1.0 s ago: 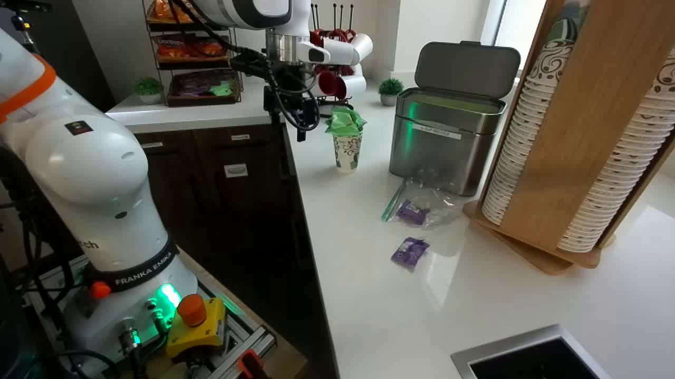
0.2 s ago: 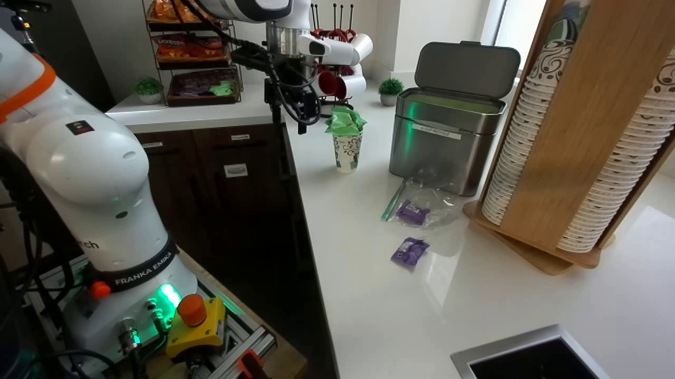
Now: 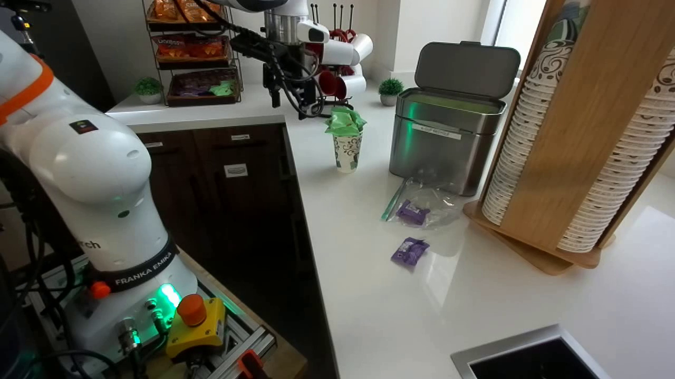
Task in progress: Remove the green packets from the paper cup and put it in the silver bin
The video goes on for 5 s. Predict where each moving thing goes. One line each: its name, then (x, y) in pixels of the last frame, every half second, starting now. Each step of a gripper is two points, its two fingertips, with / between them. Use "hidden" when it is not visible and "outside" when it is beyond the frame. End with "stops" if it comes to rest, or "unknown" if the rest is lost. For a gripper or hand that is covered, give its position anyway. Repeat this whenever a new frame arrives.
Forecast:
gripper: (303, 119)/(278, 108) (307, 107)/(283, 96) (309, 106)/(285, 95) (325, 102)/(300, 96) (333, 101)/(308, 101) (334, 100)/(309, 100) (334, 100)/(309, 100) (333, 101)/(309, 101) (337, 99)/(314, 101) (345, 101)/(323, 107) (344, 111)/(322, 116)

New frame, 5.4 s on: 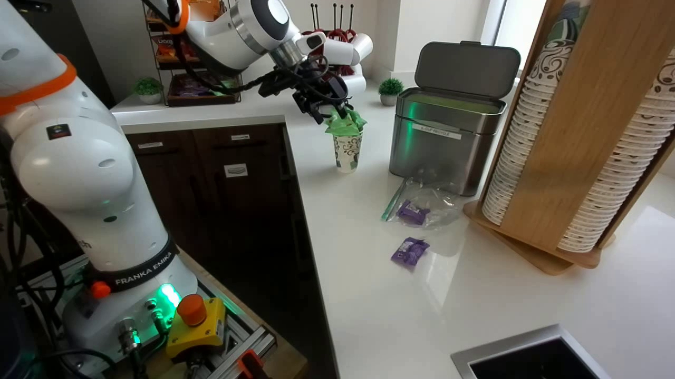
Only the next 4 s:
green packets: (345, 125) (346, 124) (346, 124) (352, 115) (363, 99) (373, 83) hidden hidden hidden
gripper: (344, 117)/(322, 122) (343, 121)/(332, 124) (342, 121)/(336, 122) (347, 117)/(342, 118) (353, 108)/(348, 109) (365, 83)/(360, 84) (396, 57)/(390, 59) (411, 72)/(401, 73) (423, 66)/(399, 70)

